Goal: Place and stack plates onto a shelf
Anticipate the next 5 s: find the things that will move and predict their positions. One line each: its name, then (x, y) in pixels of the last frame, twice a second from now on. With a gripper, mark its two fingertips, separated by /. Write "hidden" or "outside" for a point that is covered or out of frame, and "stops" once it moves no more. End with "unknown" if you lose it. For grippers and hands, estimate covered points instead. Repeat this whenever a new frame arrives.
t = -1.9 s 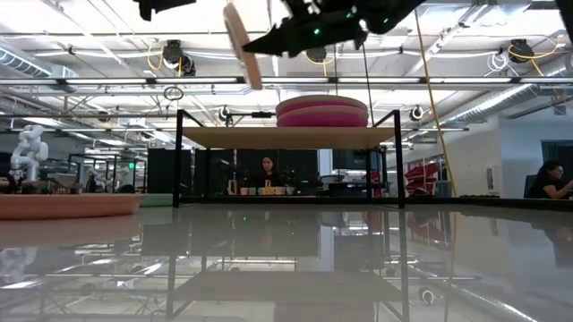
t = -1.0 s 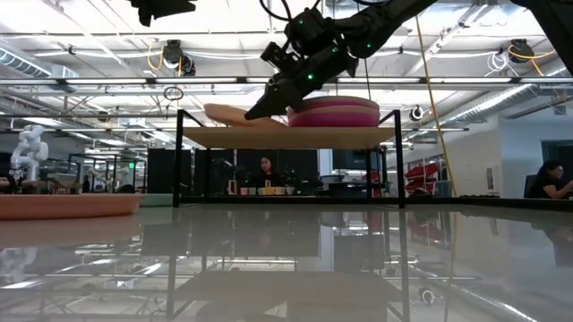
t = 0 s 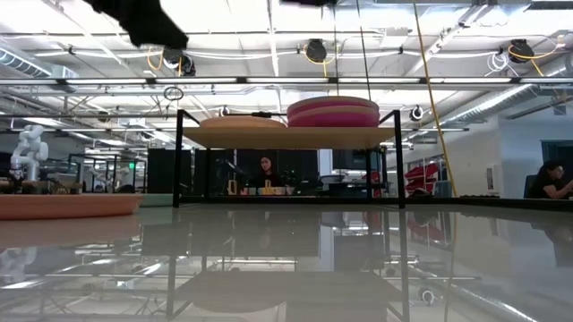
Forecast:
orange plate: (61, 206) (61, 206) (61, 206) (62, 206) (68, 208) (177, 95) (248, 48) (250, 93) (242, 114) stops
robot's left gripper: (188, 47)/(189, 40) (150, 137)/(138, 138) (153, 176)/(135, 179) (150, 195)/(130, 197) (139, 208)/(135, 208) (196, 110)/(196, 110) (236, 53)/(236, 53) (225, 105)/(225, 105) (223, 110)/(227, 108) (228, 27)/(232, 20) outside
robot's right gripper: (285, 2)/(284, 4) outside outside outside outside outside outside outside outside outside (514, 121)/(494, 134)

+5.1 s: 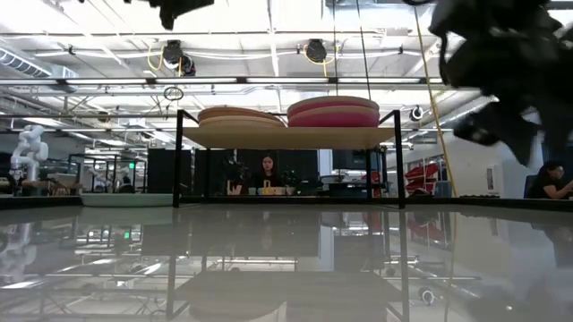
beige plate: hidden hidden hidden hidden hidden (280, 13) (240, 64) (236, 101) (243, 116) stops
robot's left gripper: outside (215, 26)/(216, 16) (215, 26)/(216, 16) (215, 26)/(216, 16) (213, 12)/(213, 2) outside outside (194, 10)/outside (191, 34)/(192, 25) (139, 137)/(141, 137) (136, 177)/(138, 183)
robot's right gripper: (546, 141)/(523, 154) outside/(565, 187) outside outside (378, 74)/(378, 74) (306, 4)/(306, 4) (270, 79)/(270, 79) (267, 93)/(269, 95) (272, 68)/(276, 70) outside outside

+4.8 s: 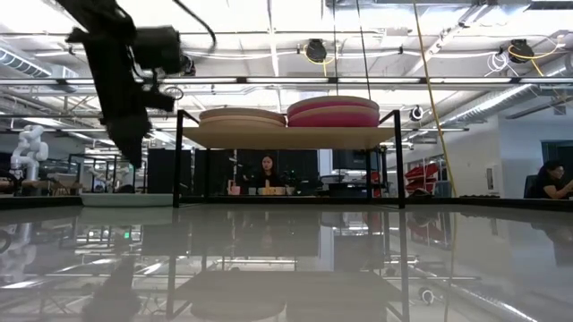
green plate: (131, 199) (131, 199) (129, 199) (123, 182) (141, 126) (191, 113) (242, 100) (248, 109) stops
robot's left gripper: (137, 163)/(139, 167) (141, 186)/(144, 192) (120, 203)/(125, 209) (121, 204)/(121, 205) (154, 112)/(154, 112) (239, 55)/(239, 55) (250, 93)/(250, 93) (250, 93)/(250, 94) (242, 17)/(243, 15) outside outside

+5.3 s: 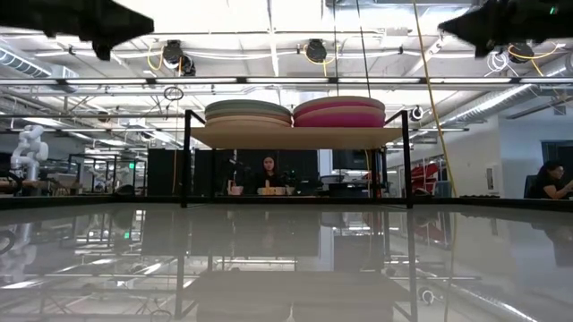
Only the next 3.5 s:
robot's left gripper: (157, 27)/(156, 22) (161, 76)/(160, 71) (161, 90)/(160, 87) stops
robot's right gripper: (438, 21)/(438, 22) (427, 64)/(427, 64) (426, 75)/(426, 75) stops

